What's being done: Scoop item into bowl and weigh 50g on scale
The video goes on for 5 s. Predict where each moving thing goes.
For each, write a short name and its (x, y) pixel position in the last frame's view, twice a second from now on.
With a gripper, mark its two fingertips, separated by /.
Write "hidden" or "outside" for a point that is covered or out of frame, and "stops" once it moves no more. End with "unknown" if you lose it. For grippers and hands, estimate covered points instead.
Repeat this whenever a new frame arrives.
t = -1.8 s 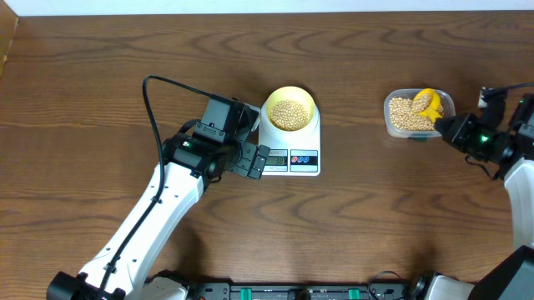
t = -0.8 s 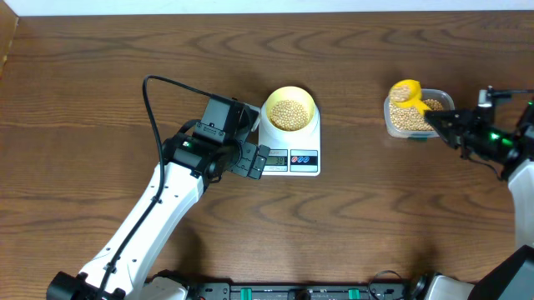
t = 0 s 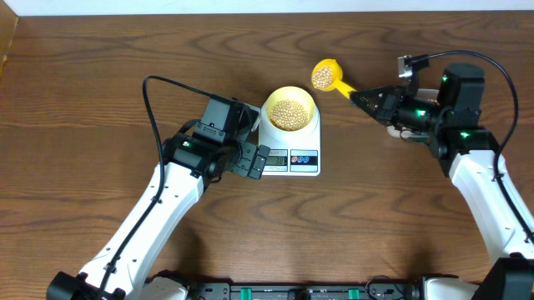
yellow measuring scoop: (335, 82) (320, 83) (316, 84) (311, 85) (309, 86) (309, 87) (309, 88) (309, 88) (307, 90) (307, 87) (307, 85)
robot's right gripper: (352, 96)/(352, 96) (338, 99)/(338, 99) (326, 106)/(326, 106) (327, 105)/(327, 105) (326, 102)/(326, 102) (326, 103)/(326, 103) (326, 104)/(326, 104) (325, 103)/(325, 103) (324, 107)/(324, 107) (324, 99)/(324, 99) (324, 103)/(324, 103)

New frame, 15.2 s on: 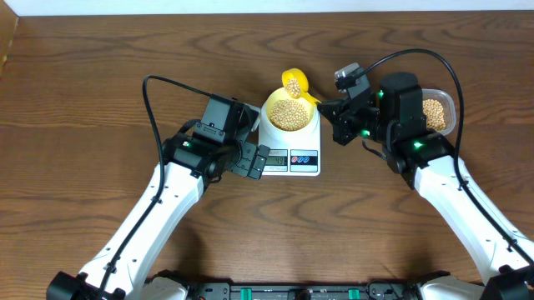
yellow measuring scoop: (303, 90) (330, 83) (356, 77) (403, 83) (431, 102) (428, 111) (436, 103) (433, 95) (402, 85) (326, 81) (299, 90)
robot's right gripper: (320, 106)/(320, 106) (320, 103)/(320, 103) (349, 87)/(349, 87) (411, 98)/(411, 98) (434, 116)/(434, 116) (428, 123)/(428, 123) (435, 118)/(435, 118) (436, 113)/(436, 113) (415, 109)/(415, 109) (335, 92)/(335, 92) (318, 105)/(318, 105)

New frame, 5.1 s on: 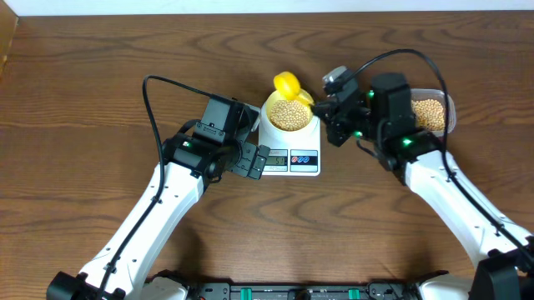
yellow measuring scoop: (296, 92) (300, 94) (302, 100) (302, 106) (299, 107) (294, 110) (296, 103) (303, 100) (346, 70) (392, 56) (435, 92)
robot's right gripper: (313, 108)/(313, 108) (315, 108)/(315, 108) (316, 114)/(316, 114) (315, 118)/(315, 118) (312, 120)/(312, 120) (306, 123)/(306, 123) (306, 119)/(306, 119) (319, 112)/(319, 112) (358, 87)/(358, 87) (405, 78)/(405, 78) (443, 109)/(443, 109)

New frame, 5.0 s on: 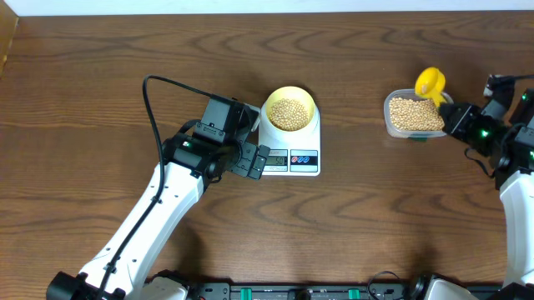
yellow measuring scoop: (435, 92) (439, 118) (436, 122) stops
robot's right gripper: (443, 109)/(443, 109) (445, 128)/(445, 128) (429, 130)/(462, 150) (452, 131)/(493, 153) (449, 154)/(495, 172) (444, 164)/(489, 182) (444, 164)/(490, 182) (438, 166)/(486, 181) (423, 175)/(475, 179) (414, 169)/(465, 169) (409, 168)/(460, 164)

